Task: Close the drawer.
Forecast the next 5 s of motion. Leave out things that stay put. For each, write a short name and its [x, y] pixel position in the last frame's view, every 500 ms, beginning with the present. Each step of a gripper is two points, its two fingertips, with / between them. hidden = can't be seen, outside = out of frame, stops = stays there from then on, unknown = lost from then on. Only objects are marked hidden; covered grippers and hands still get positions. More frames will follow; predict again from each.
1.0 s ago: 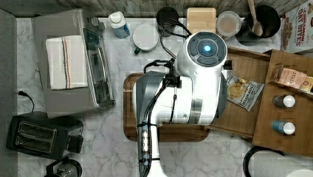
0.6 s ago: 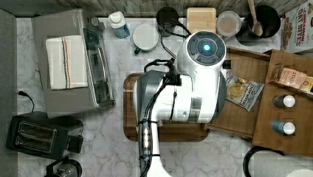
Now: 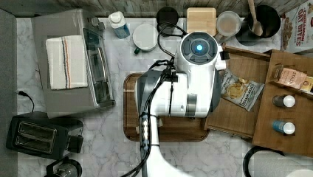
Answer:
wooden drawer: [239, 92] [239, 92] [239, 92] [239, 92] [239, 92] [241, 92] [250, 94] [265, 97] [278, 100] [283, 101] [283, 101]
bag of potato chips: [239, 90] [239, 90] [239, 90] [239, 90] [239, 90] [241, 91] [250, 93] hidden hidden hidden hidden
gripper: [187, 77]/[184, 74] [186, 75]/[182, 74] [184, 77]/[180, 75] [186, 74]/[183, 72] [187, 74]/[183, 73] [195, 73]/[191, 72] [210, 78]/[207, 78] [225, 82]/[222, 82] [243, 86]/[239, 85] [246, 86]/[243, 85] [247, 87]/[243, 86]

